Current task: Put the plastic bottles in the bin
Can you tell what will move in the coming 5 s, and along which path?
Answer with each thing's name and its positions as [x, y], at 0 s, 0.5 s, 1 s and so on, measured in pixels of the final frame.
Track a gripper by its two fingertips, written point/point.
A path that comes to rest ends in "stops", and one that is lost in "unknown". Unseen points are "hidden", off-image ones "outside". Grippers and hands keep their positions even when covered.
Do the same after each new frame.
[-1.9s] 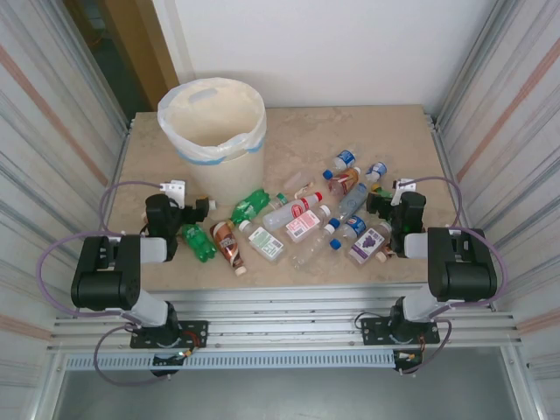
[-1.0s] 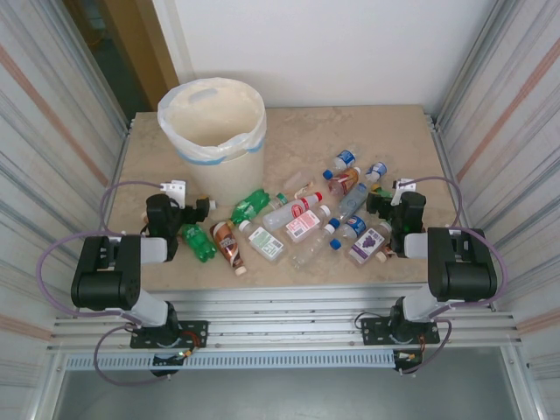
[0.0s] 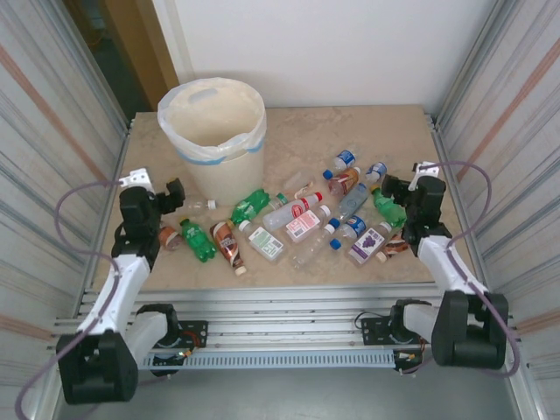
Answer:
brown coffee bottle: [164, 233] [164, 233] [163, 233] [159, 237] [157, 238] [144, 221] [138, 176] [160, 123] [196, 96] [213, 91] [220, 105]
robot's left gripper: [141, 190]/[173, 181] [142, 237]/[169, 219] [146, 249]/[171, 229] [149, 246]/[170, 228] [150, 246]/[163, 231] [148, 241]/[158, 228] [128, 187]/[141, 175] [167, 118]/[185, 113] [201, 96]/[218, 95] [204, 104]/[221, 104] [210, 116]/[229, 116]
robot's right gripper: [393, 176]/[424, 182] [394, 181]/[425, 192] [383, 189]/[415, 198] [382, 189]/[413, 197] [379, 189]/[411, 197] [382, 189]/[415, 197] [384, 190]/[417, 199] [386, 194]/[418, 204] [392, 196]/[425, 209] [391, 208]/[422, 225] [393, 213]/[422, 231]

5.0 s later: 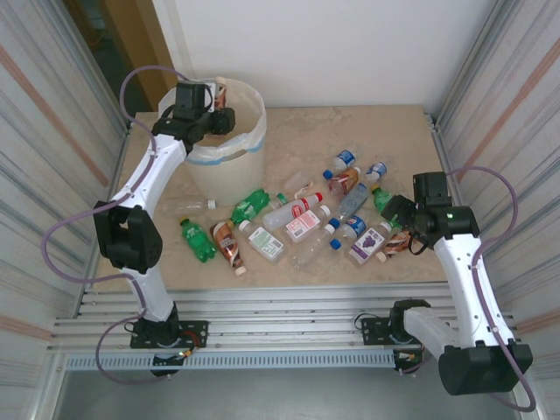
brown coffee bottle: [401, 242] [401, 242] [401, 242] [401, 242] [401, 242] [401, 242] [401, 242] [401, 242] [402, 244] [403, 247] [413, 229]
robot's left gripper: [210, 116]/[229, 116] [203, 110]/[234, 111] [190, 90]/[223, 89] [192, 118]/[225, 119] [204, 167]/[234, 167] [202, 166]/[233, 167] [203, 167]/[233, 167] [204, 165]/[234, 165] [204, 166]/[234, 165] [204, 166]/[234, 165] [200, 166]/[230, 166]
robot's right gripper: [393, 213]/[422, 231] [393, 214]/[423, 233] [392, 217]/[422, 235] [398, 224]/[427, 244] [401, 236]/[424, 260] [403, 231]/[419, 254] [403, 228]/[417, 249] [403, 229]/[416, 249] [405, 232]/[416, 249] [406, 234]/[415, 248] [419, 221]/[429, 235]

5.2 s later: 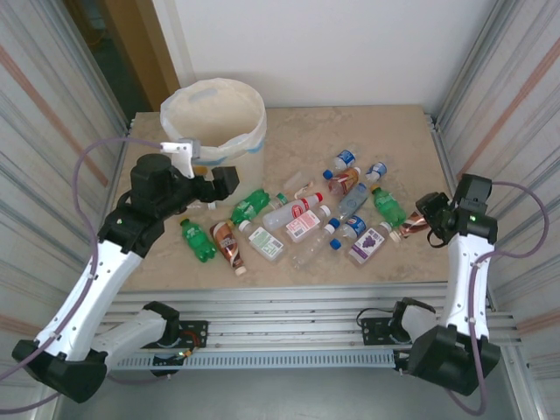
brown coffee bottle: [417, 221] [372, 197] [332, 181] [314, 177] [302, 169] [276, 140] [237, 113] [215, 88] [224, 98] [223, 103] hidden
robot's left gripper: [208, 169]/[236, 170] [259, 187]/[283, 199] [302, 203]/[319, 219] [315, 200]/[323, 206] [305, 194]/[313, 199] [275, 164]/[285, 167] [240, 138]/[251, 140] [217, 117]/[228, 117] [223, 127]/[234, 127] [217, 127]/[234, 126] [210, 123]/[236, 122]
robot's right gripper: [424, 205]/[433, 219] [375, 175]/[387, 184] [326, 164]/[338, 169] [312, 164]/[324, 167] [311, 159]/[337, 168] [374, 162]/[401, 179] [376, 200]/[406, 217] [378, 209]/[408, 227] [388, 218]/[417, 238] [389, 224]/[417, 244] [382, 227]/[408, 248]

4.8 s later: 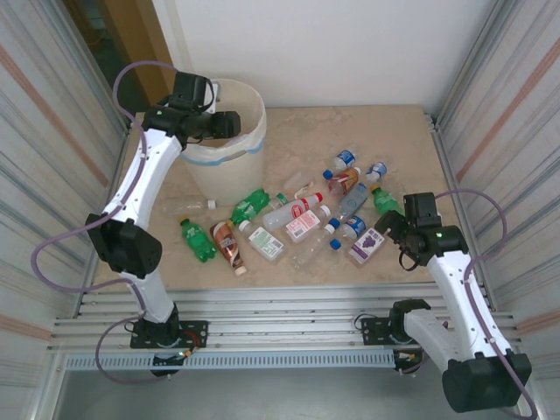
green soda bottle: [198, 241] [198, 241] [198, 241] [198, 241] [198, 241] [198, 241] [195, 242] [191, 245] [189, 244] [177, 222] [164, 172]
robot's left gripper: [213, 126]/[235, 125] [201, 118]/[233, 117] [201, 176]/[232, 181] [171, 236]/[202, 226] [169, 253]/[195, 235] [177, 246]/[200, 229] [183, 248]/[203, 234] [185, 252]/[202, 240] [185, 251]/[199, 241] [173, 231]/[188, 222] [152, 189]/[168, 180]
robot's right gripper: [385, 226]/[412, 246] [376, 238]/[402, 257] [363, 240]/[390, 257] [365, 239]/[393, 256] [364, 238]/[393, 253] [364, 238]/[393, 253] [365, 237]/[394, 253] [365, 237]/[394, 253] [367, 237]/[396, 253] [368, 235]/[398, 251] [368, 231]/[397, 247]

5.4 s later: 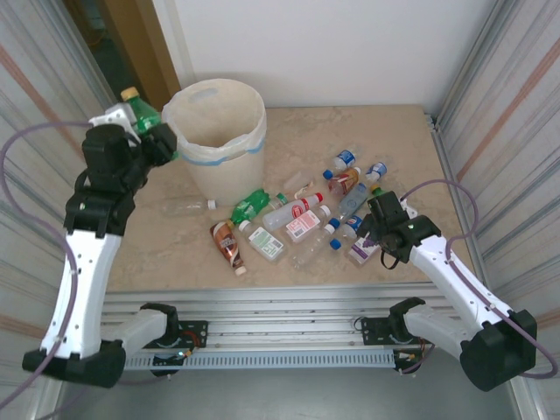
robot's left gripper: [149, 137]/[167, 129] [182, 96]/[200, 91] [204, 107]/[221, 105] [198, 106]/[225, 103] [170, 124]/[200, 115] [149, 188]/[176, 170] [161, 220]/[181, 197] [169, 219]/[185, 195] [173, 218]/[187, 195] stops
robot's right gripper: [368, 230]/[397, 246] [370, 225]/[399, 243] [373, 228]/[403, 246] [381, 223]/[410, 242] [381, 216]/[411, 234] [381, 213]/[410, 230] [380, 214]/[409, 231] [378, 215]/[407, 231] [377, 213]/[405, 229] stops

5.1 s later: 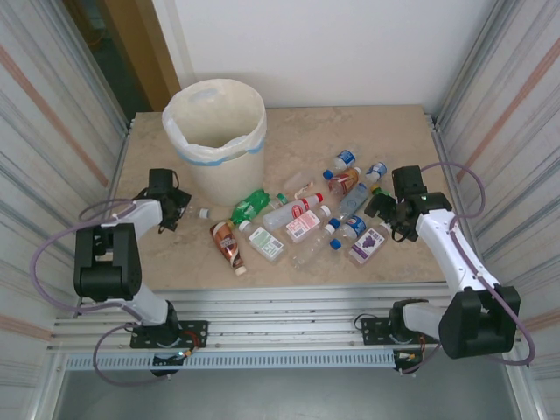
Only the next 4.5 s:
clear bottle with white cap: [179, 210] [172, 217] [167, 217] [159, 202] [170, 151] [181, 100] [190, 86] [200, 77] stops
robot's left gripper: [174, 219]/[183, 201] [171, 227]/[180, 208] [164, 219]/[173, 204] [154, 213]/[164, 198] [164, 162]/[178, 151] [173, 99]/[191, 92] [187, 71]/[206, 65] [190, 70]/[210, 66] [194, 75]/[213, 72] [195, 79]/[214, 76]
robot's right gripper: [374, 211]/[402, 227] [372, 211]/[400, 227] [372, 209]/[400, 225] [373, 204]/[401, 220] [373, 201]/[401, 218] [374, 199]/[402, 215] [377, 192]/[405, 209] [378, 186]/[407, 203] stops

